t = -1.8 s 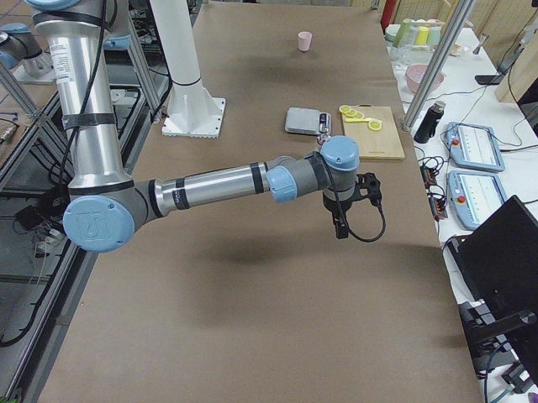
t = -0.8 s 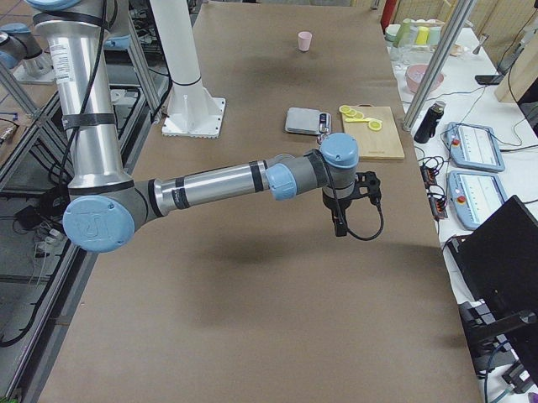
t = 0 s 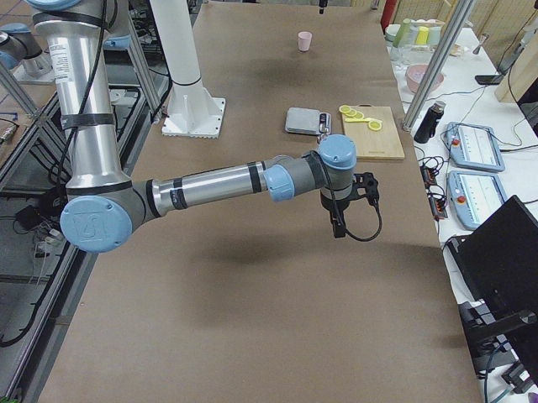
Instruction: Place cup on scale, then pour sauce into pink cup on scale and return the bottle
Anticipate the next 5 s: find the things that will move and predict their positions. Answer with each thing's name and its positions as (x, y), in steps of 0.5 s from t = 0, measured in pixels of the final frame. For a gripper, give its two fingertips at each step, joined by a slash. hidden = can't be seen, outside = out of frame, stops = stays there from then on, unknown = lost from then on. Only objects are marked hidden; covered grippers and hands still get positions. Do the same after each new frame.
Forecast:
pink cup: (304, 41) (304, 41) (304, 41) (304, 41) (304, 41) (304, 41) (306, 41) (310, 39) (314, 39) (309, 55) (304, 72)
robot's left gripper: (324, 13)/(321, 19) (323, 17)/(319, 23) (318, 20)/(314, 26) (315, 28)/(310, 34) (311, 30)/(306, 36) (310, 32)/(306, 37) (308, 35)/(306, 38) (308, 38)/(308, 38) (316, 34)/(316, 34) (315, 45)/(315, 46) (305, 68)/(305, 68)

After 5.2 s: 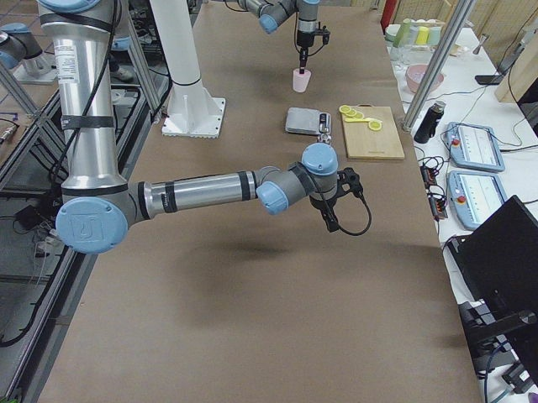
pink cup: (301, 80) (304, 88) (307, 95) (306, 100) (306, 105) (306, 108) stops
robot's left gripper: (302, 75)/(302, 76) (305, 85)/(305, 85) (308, 89)/(308, 89) (307, 96)/(307, 96) (306, 101)/(306, 101) (307, 103)/(307, 103) (307, 103)/(307, 103) (307, 98)/(307, 105) (308, 96)/(308, 104) (311, 87)/(311, 95) (320, 66)/(320, 74)
robot's right gripper: (320, 204)/(331, 227) (316, 188)/(331, 207) (319, 167)/(335, 184) (317, 155)/(334, 170) (318, 153)/(335, 167) (317, 152)/(334, 165) (314, 151)/(331, 164) (312, 153)/(329, 166) (310, 152)/(326, 164) (306, 156)/(323, 168) (304, 155)/(320, 167)

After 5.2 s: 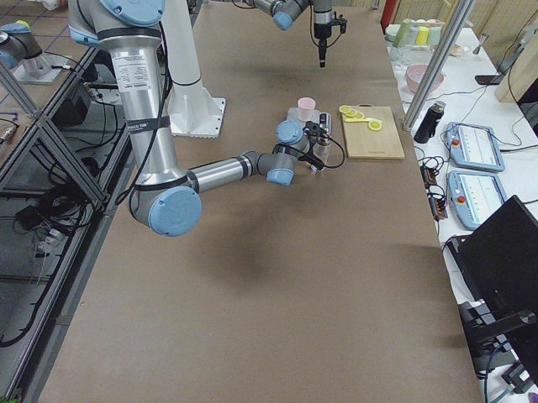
robot's left gripper: (325, 57)/(324, 65) (331, 44)/(328, 52) (333, 35)/(331, 44) (332, 32)/(329, 41) (332, 31)/(329, 40) (332, 31)/(329, 40) (332, 31)/(329, 40) (332, 30)/(329, 39) (331, 24)/(327, 33) (331, 16)/(326, 25) (324, 13)/(320, 21)
robot's right gripper: (302, 155)/(319, 167) (304, 152)/(320, 164) (306, 150)/(323, 162) (308, 151)/(324, 163) (309, 151)/(324, 163) (310, 149)/(326, 160) (311, 147)/(327, 158) (314, 147)/(326, 157) (316, 147)/(326, 156) stops

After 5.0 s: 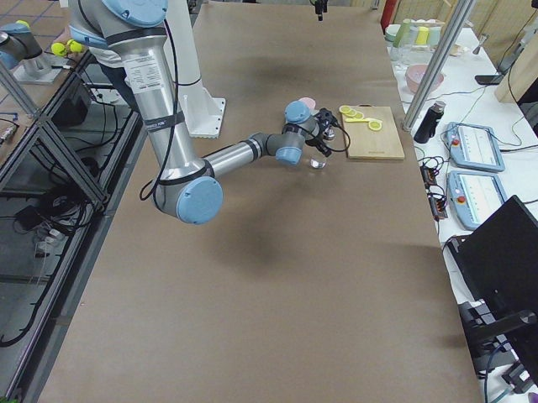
clear glass sauce bottle: (322, 149) (320, 139) (318, 132) (316, 126) (314, 121) (320, 116) (323, 117) stops
robot's left gripper: (324, 13)/(320, 21) (323, 10)/(319, 17) (323, 5)/(320, 12) (321, 5)/(319, 11) (320, 3)/(318, 9) (319, 4)/(317, 9) (317, 3)/(315, 8) outside/(316, 2) stops
robot's right gripper: (318, 145)/(328, 155) (317, 134)/(327, 142) (314, 128)/(324, 134) (311, 123)/(322, 127) (310, 120)/(321, 121) (315, 116)/(326, 115) (320, 116)/(332, 114) (322, 118)/(333, 115) (319, 122)/(330, 117) stops

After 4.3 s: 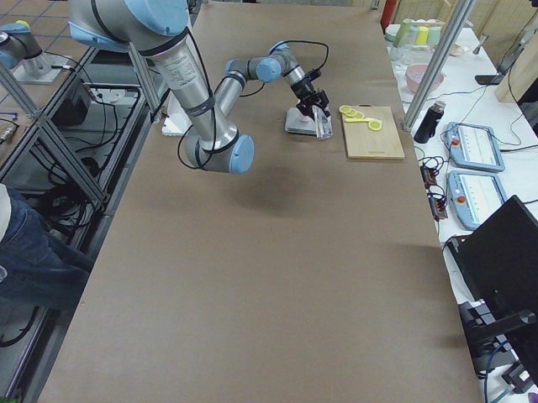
clear glass sauce bottle: (322, 121) (323, 121) (325, 120) (326, 120) (326, 118) (326, 117) (325, 115) stops
robot's right gripper: (318, 123)/(328, 118) (319, 123)/(329, 117) (322, 123)/(332, 116) (323, 123)/(333, 114) (322, 122)/(332, 113) (322, 121)/(331, 111) (322, 120)/(330, 109) (323, 119)/(331, 108) stops

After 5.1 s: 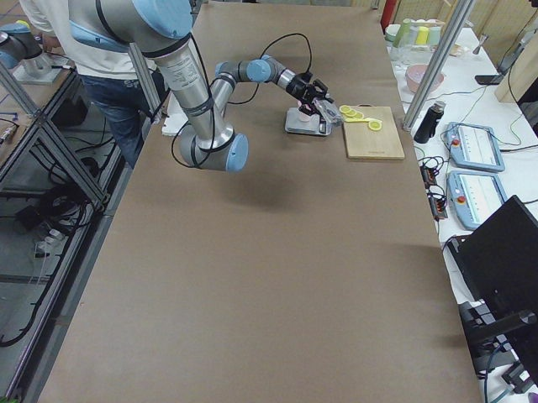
clear glass sauce bottle: (328, 112) (337, 122) (347, 133) (352, 150) (353, 167) (349, 176) (345, 185) (342, 181) (340, 176) (339, 173) (338, 172)
robot's left gripper: outside/(316, 0) outside outside outside stops
robot's right gripper: (326, 117)/(333, 105) (330, 118)/(339, 110) (343, 129)/(353, 128) (350, 146)/(361, 153) (351, 167)/(361, 177) (349, 173)/(357, 185) (343, 181)/(350, 194) (336, 185)/(344, 198) (337, 172)/(345, 184) (338, 167)/(346, 179) (336, 167)/(343, 178)

